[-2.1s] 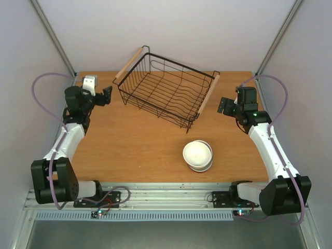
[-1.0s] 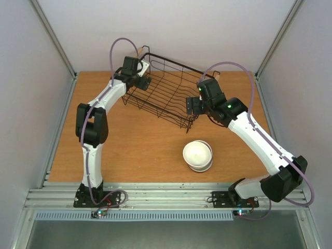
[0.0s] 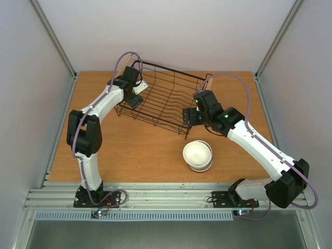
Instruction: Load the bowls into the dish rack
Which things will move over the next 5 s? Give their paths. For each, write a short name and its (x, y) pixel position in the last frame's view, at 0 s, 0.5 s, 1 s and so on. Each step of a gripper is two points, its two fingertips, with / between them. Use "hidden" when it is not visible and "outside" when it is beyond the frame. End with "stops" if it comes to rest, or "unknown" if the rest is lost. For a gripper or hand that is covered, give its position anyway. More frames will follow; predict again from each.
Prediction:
robot's left gripper: (128, 92)/(138, 104) (135, 101)/(145, 112) (137, 104)/(147, 114) (143, 105)/(152, 115) (143, 102)/(153, 112) (144, 106)/(154, 115) (141, 93)/(154, 105) (147, 99)/(160, 115) (169, 126)/(179, 145) (181, 135)/(187, 146) (188, 144)/(192, 154)
robot's right gripper: (180, 109)/(200, 108) (170, 123)/(189, 119) (162, 132)/(180, 127) (164, 136)/(183, 131) (177, 124)/(197, 121) (180, 121)/(199, 117) (186, 118)/(207, 115) (189, 117)/(210, 117) (209, 116)/(227, 119) (217, 124)/(236, 129) (216, 126)/(236, 131)

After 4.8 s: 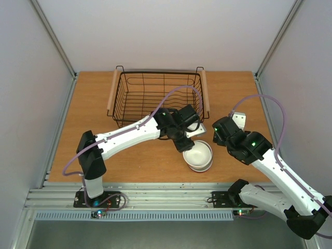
orange bowl with white interior: (197, 154) (197, 154) (197, 155) (195, 157) (194, 160) (197, 158) (194, 147) (181, 135) (177, 129) (178, 129) (180, 125)
robot's left gripper: (187, 141)/(191, 151) (188, 145)/(191, 153) (187, 147)/(190, 153) (189, 151)/(189, 151) (189, 150)/(189, 150) (194, 147)/(194, 147) (190, 138)/(190, 138) (170, 118)/(170, 119) stops
robot's right gripper: (216, 126)/(236, 130) (216, 126)/(236, 131) (216, 126)/(235, 131) (215, 126)/(235, 131) (215, 126)/(235, 131) (215, 126)/(234, 131) (209, 123)/(227, 125) (191, 125)/(204, 123) (187, 127)/(195, 121) (181, 129)/(188, 125) (180, 127)/(185, 124)

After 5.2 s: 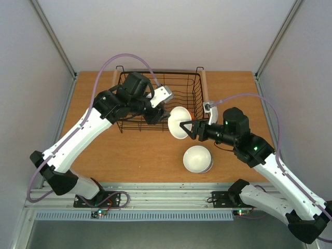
orange bowl with white interior: (181, 122) (178, 95) (178, 95) (181, 94) (183, 95) hidden (184, 101) stops
robot's left gripper: (165, 108)/(170, 117) (136, 90)/(152, 108) (131, 91)/(147, 108) (132, 93)/(148, 109) (133, 94)/(149, 111) (136, 96)/(151, 112) (148, 104)/(160, 119) (180, 133)/(186, 147) (187, 144)/(192, 156) (191, 149)/(194, 158) (191, 152)/(192, 155)
robot's right gripper: (181, 122)/(188, 119) (168, 94)/(180, 91) (168, 88)/(179, 83) (173, 93)/(181, 86) (178, 97)/(186, 90) (168, 101)/(182, 92) (169, 85)/(188, 79) (199, 87)/(222, 86) (203, 100)/(226, 100) (207, 104)/(230, 104) (224, 106)/(247, 108)

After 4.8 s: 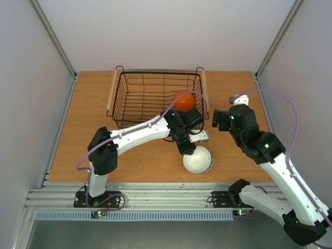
white bowl: (197, 159) (195, 158) (192, 155) (182, 135) (176, 131) (172, 128) (169, 126) (167, 124) (171, 106) (164, 94) (160, 95)
robot's left gripper: (191, 151)/(193, 156) (192, 154)/(192, 154) (192, 152)/(192, 152) (177, 128)/(177, 128) (170, 123)/(170, 123) (165, 119)/(165, 119) (162, 116)/(162, 116) (160, 116)/(161, 117) (147, 99)/(160, 114) (126, 89)/(144, 102) (124, 88)/(141, 101)
robot's right gripper: (215, 105)/(238, 107) (229, 106)/(252, 109) (221, 107)/(244, 109) (208, 113)/(229, 111) (184, 122)/(194, 117) (178, 123)/(185, 119) (175, 125)/(180, 122) (173, 124)/(176, 122) (170, 105)/(179, 102) (155, 96)/(168, 90) (145, 100)/(156, 89)

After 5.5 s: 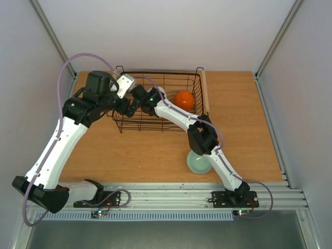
white bowl: (157, 96) (158, 98) hidden (156, 105) stops
robot's left gripper: (125, 91)/(142, 104) (126, 91)/(143, 105) (126, 92)/(143, 106) (129, 94)/(145, 107) (156, 110)/(166, 124) (185, 138)/(190, 151) (191, 146)/(194, 159) (192, 145)/(197, 157) (195, 147)/(198, 156) (197, 151)/(198, 155) (198, 153)/(198, 153)
robot's right gripper: (147, 99)/(155, 89) (151, 100)/(158, 90) (147, 106)/(158, 93) (155, 83)/(173, 74) (187, 82)/(208, 80) (204, 93)/(225, 93) (206, 100)/(227, 100) (251, 112)/(272, 116) (249, 114)/(271, 118) (247, 113)/(268, 117) (241, 112)/(263, 115)

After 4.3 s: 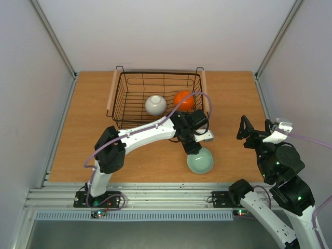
pale green bowl: (200, 160) (202, 162) (199, 155) (185, 131) (173, 115) (170, 113) (170, 110) (170, 106) (156, 101) (144, 98) hidden
robot's left gripper: (196, 149)/(198, 155) (198, 153)/(198, 153) (196, 151)/(196, 151) (177, 117)/(177, 117) (165, 110)/(165, 110) (162, 108)/(162, 108) (159, 107)/(159, 107) (152, 100)/(157, 105) (135, 89)/(145, 98) (130, 89)/(140, 98) (119, 86)/(130, 94)
robot's right gripper: (247, 113)/(268, 117) (246, 113)/(267, 117) (232, 107)/(254, 109) (219, 110)/(239, 109) (184, 114)/(195, 109) (177, 113)/(182, 108) (177, 111)/(176, 109) (175, 104)/(179, 102) (150, 96)/(160, 91) (135, 102)/(144, 92) (130, 102)/(138, 91)

